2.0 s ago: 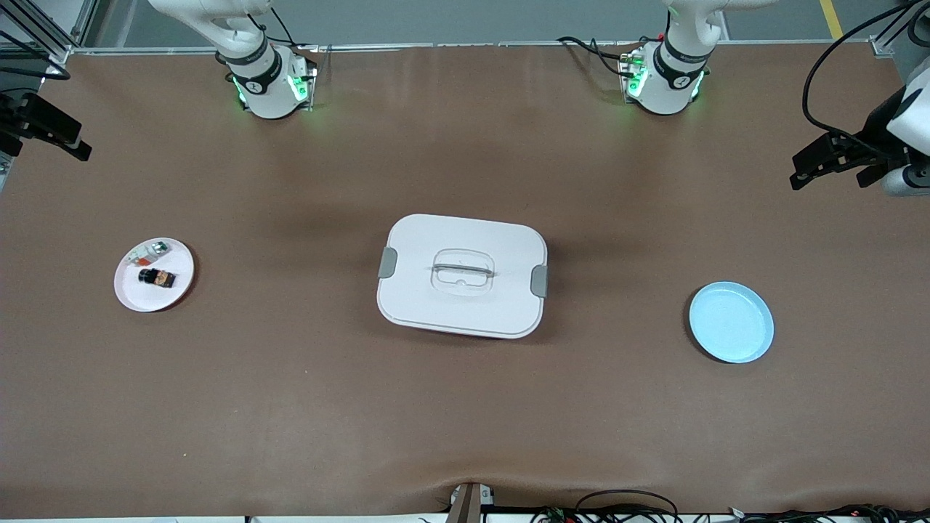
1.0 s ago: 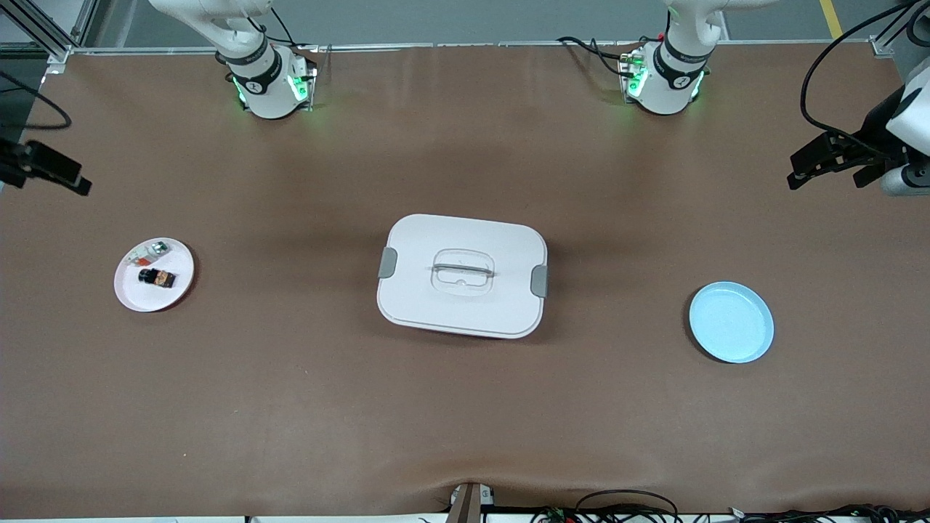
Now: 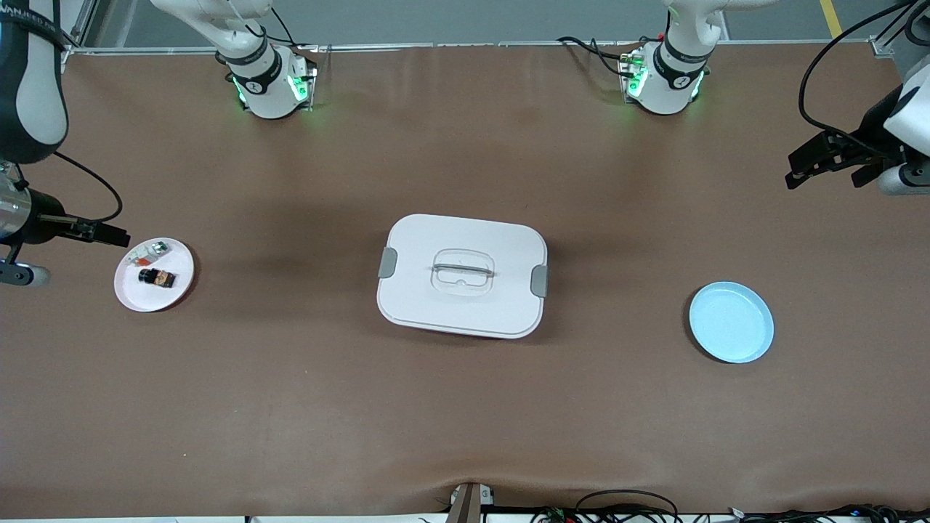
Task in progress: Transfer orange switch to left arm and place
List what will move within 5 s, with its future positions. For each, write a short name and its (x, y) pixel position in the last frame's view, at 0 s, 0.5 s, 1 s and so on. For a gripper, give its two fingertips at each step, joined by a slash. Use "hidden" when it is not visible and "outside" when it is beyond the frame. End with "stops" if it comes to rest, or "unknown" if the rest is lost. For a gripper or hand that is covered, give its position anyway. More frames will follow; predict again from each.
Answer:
robot's left gripper: (791, 184)/(851, 182) (796, 184)/(856, 182) (795, 184)/(856, 182) (806, 185)/(866, 182) (810, 185)/(871, 181) (810, 185)/(871, 181) (810, 185)/(870, 181) (809, 185)/(870, 181) (803, 184)/(862, 182) stops
robot's right gripper: (74, 231)/(125, 241) (78, 242)/(124, 254) (95, 251)/(138, 259) (103, 268)/(144, 274) (115, 273)/(155, 279) (124, 274)/(163, 279) (126, 273)/(164, 278) (130, 272)/(166, 277) stops

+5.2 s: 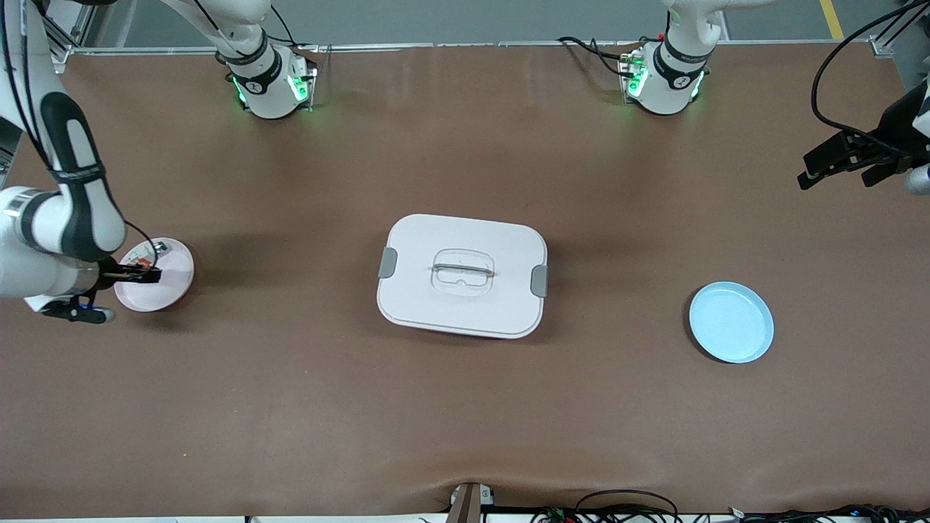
orange and black switch: (145, 275) (156, 269) (208, 266) (271, 264) (338, 261) (406, 259) (432, 267) (458, 275) (482, 281) (490, 276) (496, 274)
robot's left gripper: (803, 184)/(862, 182) (792, 181)/(849, 181) (760, 170)/(808, 178) (719, 167)/(755, 183) (649, 191)/(683, 210) (576, 218)/(610, 235) (520, 239)/(556, 252) (496, 254)/(531, 264) (479, 255)/(515, 266) (479, 260)/(515, 272) (480, 264)/(505, 273)
robot's right gripper: (127, 269)/(156, 274) (133, 259)/(164, 269) (191, 249)/(217, 267) (270, 237)/(293, 262) (319, 231)/(338, 261) (402, 231)/(416, 266) (446, 237)/(455, 274) (474, 246)/(479, 285) (486, 253)/(488, 294) (494, 249)/(496, 289) (498, 246)/(501, 287)

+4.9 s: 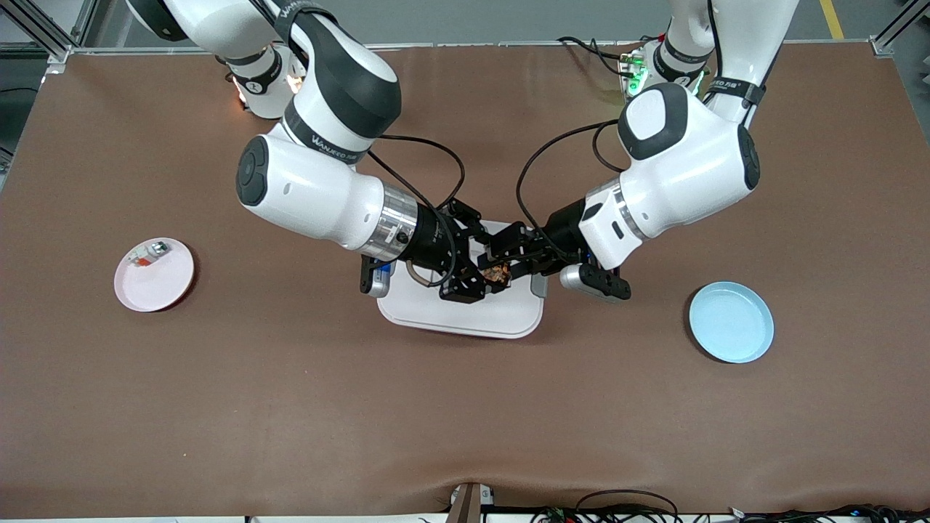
orange and black switch: (496, 273) (498, 278) (507, 280) (556, 269) (605, 257) (657, 249) (735, 255) (788, 254) (806, 261) (814, 273) (790, 291)
robot's left gripper: (480, 264)/(507, 273) (482, 266)/(496, 272) (489, 273)/(503, 278) (519, 266)/(533, 272) (584, 241)/(599, 248) (643, 235)/(660, 241) (710, 240)/(730, 244) (779, 249)/(796, 242) (792, 264)/(797, 246) (823, 287)/(823, 269) (792, 306)/(791, 290)
robot's right gripper: (498, 246)/(501, 287) (500, 248)/(503, 289) (491, 245)/(492, 300) (449, 257)/(452, 313) (392, 256)/(403, 309) (311, 242)/(332, 290) (243, 244)/(277, 279) (157, 270)/(208, 280) (97, 273)/(151, 276) (54, 257)/(112, 262) (17, 229)/(82, 236)

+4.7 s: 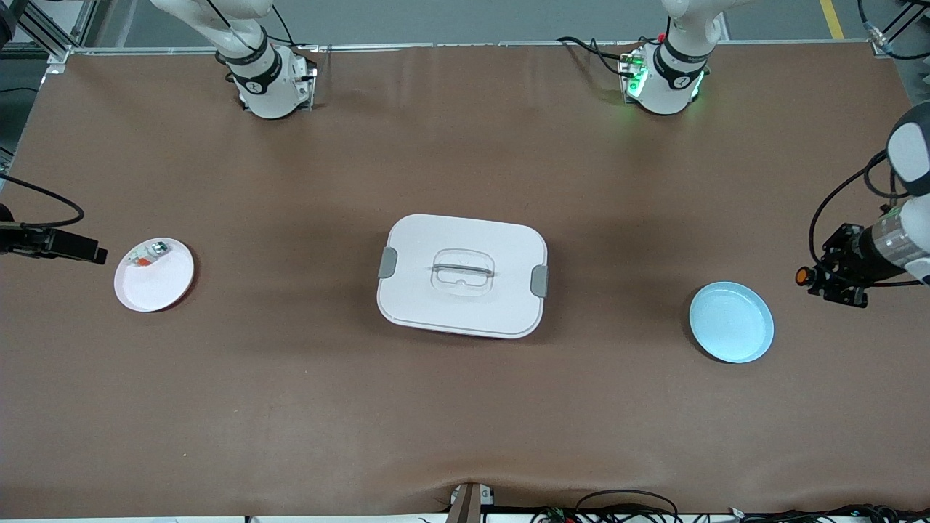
orange and black switch: (811, 278) (780, 298) (759, 311) (743, 318) (735, 317) stops
robot's left gripper: (813, 293)/(813, 275) (782, 310)/(781, 294) (758, 323)/(758, 308) (741, 330)/(741, 316) (732, 327)/(732, 313) (729, 326)/(730, 312) (729, 326)/(729, 312) (733, 336)/(731, 307) (739, 344)/(736, 306) (739, 347)/(744, 309) (703, 336)/(730, 313)
robot's right gripper: (43, 250)/(102, 256) (17, 215)/(82, 222) (24, 212)/(89, 218) (33, 205)/(97, 211) (48, 197)/(112, 202) (49, 190)/(110, 195) (52, 186)/(112, 192) (55, 189)/(113, 193) (51, 186)/(110, 190) (52, 182)/(111, 187) (73, 180)/(132, 183)

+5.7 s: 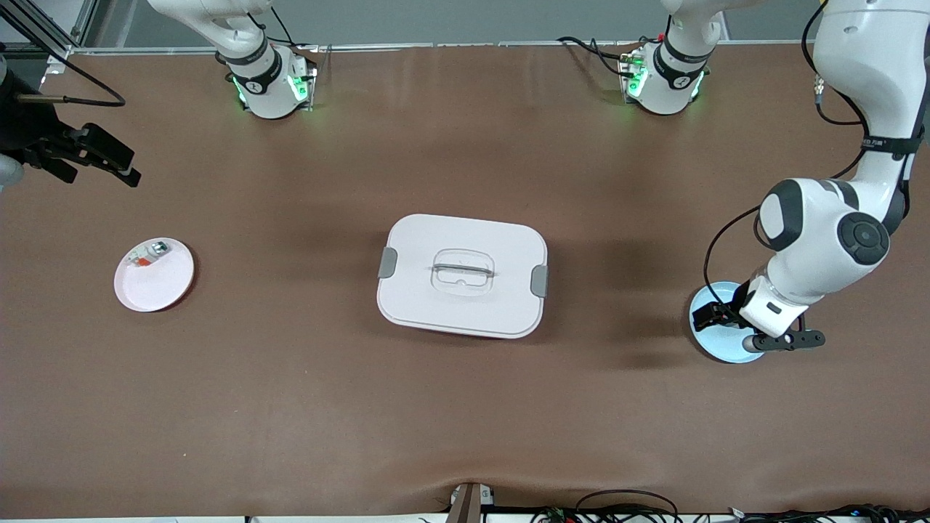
robot's left gripper: (698, 327)/(739, 324) (715, 313)/(760, 310) (762, 292)/(812, 287) (786, 280)/(839, 275) (792, 269)/(848, 264) (793, 254)/(852, 249) (801, 244)/(860, 238) (808, 228)/(870, 223) (809, 223)/(871, 217) (806, 222)/(867, 217) (802, 218)/(863, 213)
robot's right gripper: (77, 178)/(136, 181) (69, 176)/(129, 178) (63, 172)/(125, 174) (63, 172)/(125, 174) (65, 172)/(126, 173) (63, 172)/(125, 174) (48, 173)/(110, 174) stops

